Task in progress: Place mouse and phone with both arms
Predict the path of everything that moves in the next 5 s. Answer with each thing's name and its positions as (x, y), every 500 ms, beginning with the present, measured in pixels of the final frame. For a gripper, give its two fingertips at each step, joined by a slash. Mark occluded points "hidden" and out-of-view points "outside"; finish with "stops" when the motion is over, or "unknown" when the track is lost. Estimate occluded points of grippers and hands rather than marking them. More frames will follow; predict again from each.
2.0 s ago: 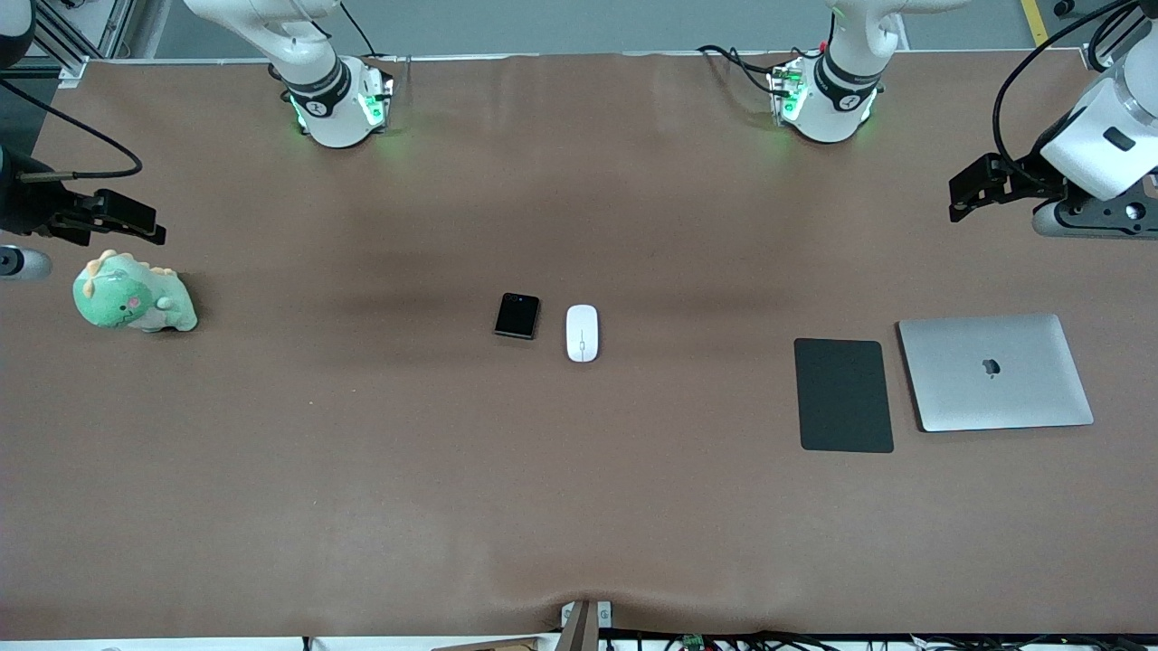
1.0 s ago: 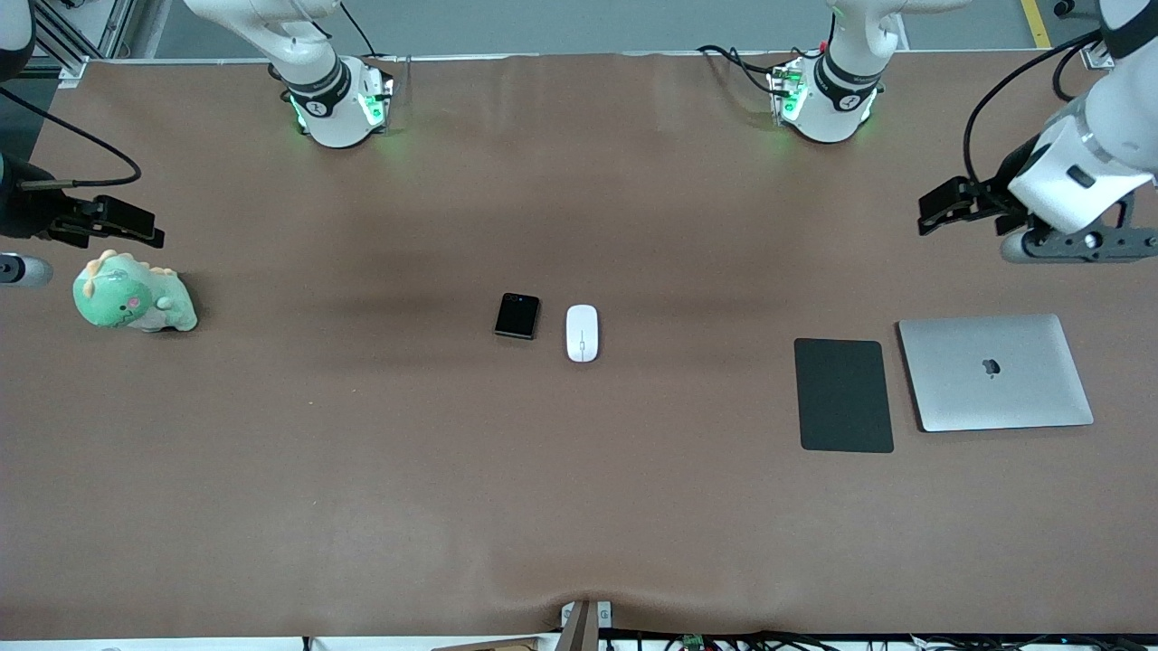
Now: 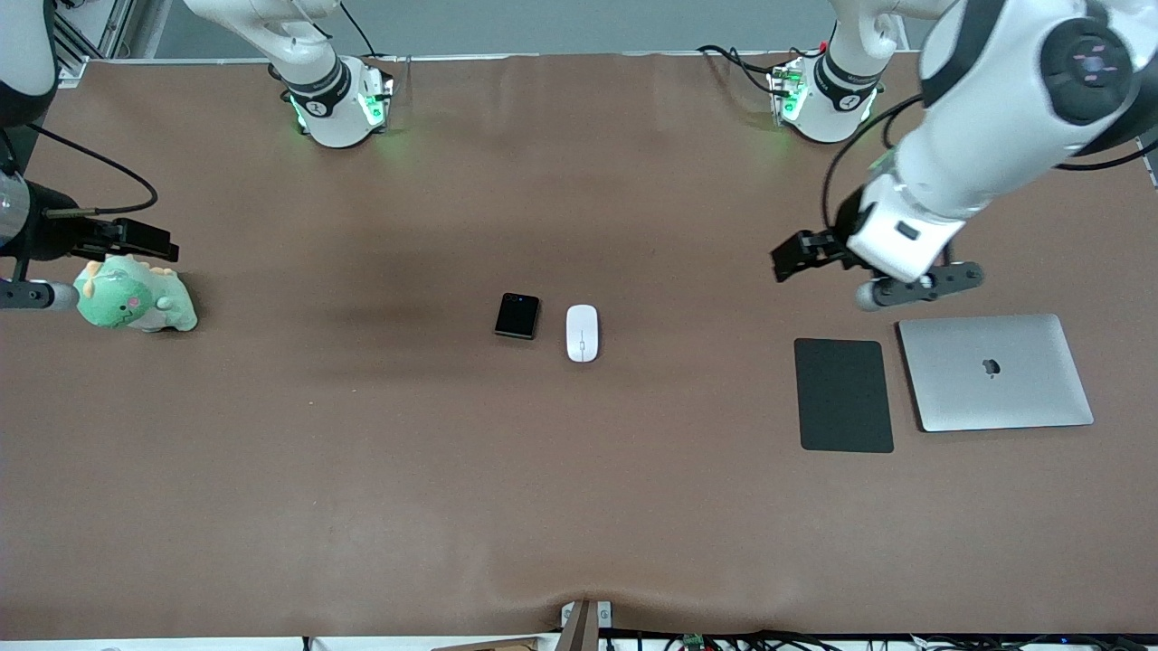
white computer mouse: (583, 333) (583, 333) (583, 333) (583, 333) (583, 333) (583, 333) (583, 333) (583, 333) (585, 346) (612, 361) (655, 370)
robot's left gripper: (781, 276)/(842, 264) (715, 291)/(774, 279) (651, 281)/(710, 268) (575, 282)/(630, 269) (558, 297)/(609, 288) (554, 308)/(601, 308) (558, 313)/(603, 313) (558, 317)/(603, 318) (568, 326)/(597, 326) (579, 354)/(611, 352) (614, 361)/(649, 355)
robot's right gripper: (108, 254)/(175, 254) (140, 271)/(204, 271) (151, 275)/(215, 276) (159, 294)/(222, 296) (198, 303)/(257, 309) (242, 295)/(302, 303) (239, 298)/(299, 307) (244, 300)/(303, 308) (282, 298)/(340, 303) (385, 296)/(441, 304) (420, 308)/(472, 315)

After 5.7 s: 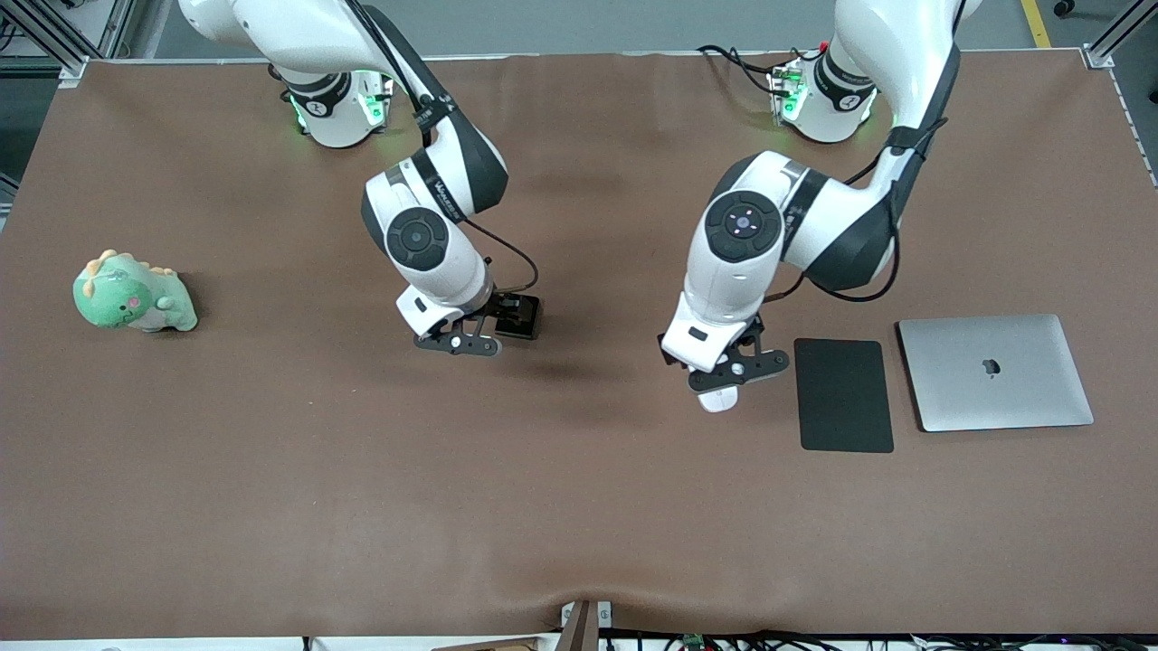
white computer mouse: (717, 382) (772, 384) (810, 388) (823, 394) (835, 401) (842, 407) (839, 411) stops
small black phone: (518, 315) (518, 315) (518, 315) (518, 315) (518, 315) (506, 316) (474, 320) (437, 323) (376, 317) (316, 312) (282, 308)
robot's left gripper: (683, 363)/(719, 354) (739, 363)/(777, 357) (817, 353)/(855, 354) (839, 358)/(874, 360) (824, 373)/(857, 374) (821, 387)/(853, 388) (817, 393)/(849, 394) (816, 400)/(850, 401) (825, 398)/(876, 399) (870, 370)/(929, 369) (896, 307)/(963, 306)
robot's right gripper: (467, 313)/(516, 318) (477, 319)/(526, 324) (481, 322)/(528, 326) (490, 319)/(535, 324) (494, 315)/(539, 322) (496, 311)/(540, 318) (493, 313)/(529, 320) (407, 316)/(445, 326) (347, 314)/(383, 320) (278, 315)/(313, 317) (267, 303)/(301, 305)

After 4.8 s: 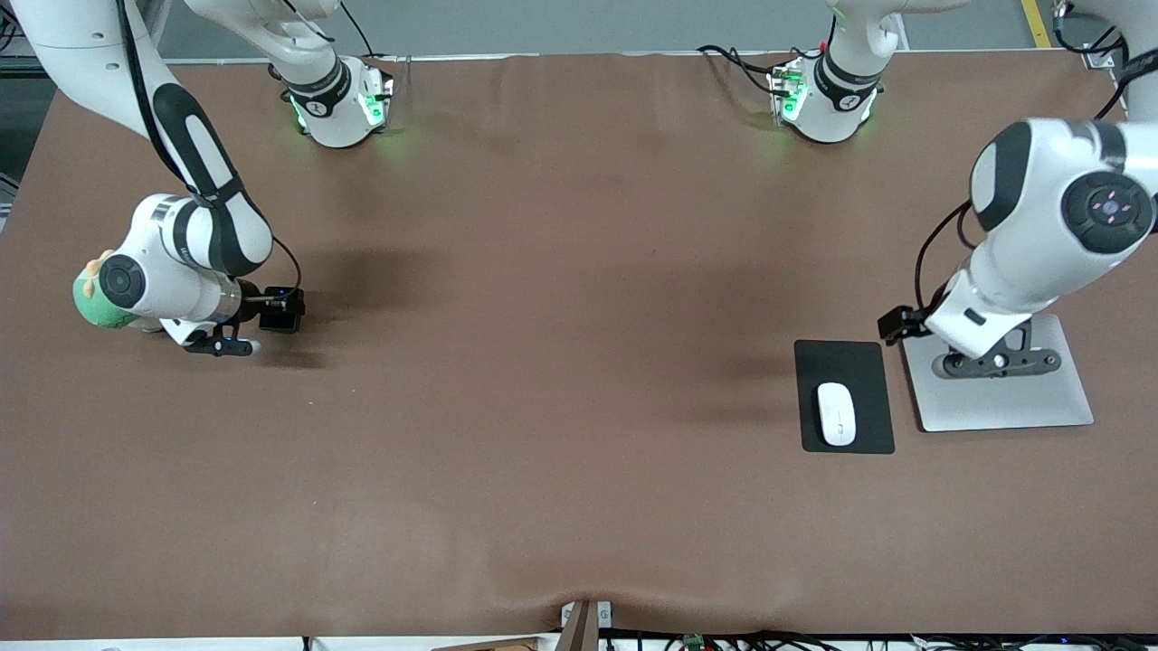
robot's left gripper: (891, 339)/(954, 336) (914, 290)/(986, 291) (932, 268)/(1006, 267) (954, 260)/(1030, 257) (985, 238)/(1065, 236) (989, 222)/(1066, 225) (989, 223)/(1065, 225) (988, 223)/(1065, 225) stops
robot's right gripper: (265, 306)/(300, 308) (265, 303)/(299, 305) (247, 306)/(290, 308) (193, 318)/(242, 316) (121, 330)/(182, 324) (53, 310)/(125, 301) (12, 219)/(89, 207) (25, 174)/(102, 163) (38, 184)/(114, 174) (24, 181)/(103, 174) (23, 181)/(102, 173)

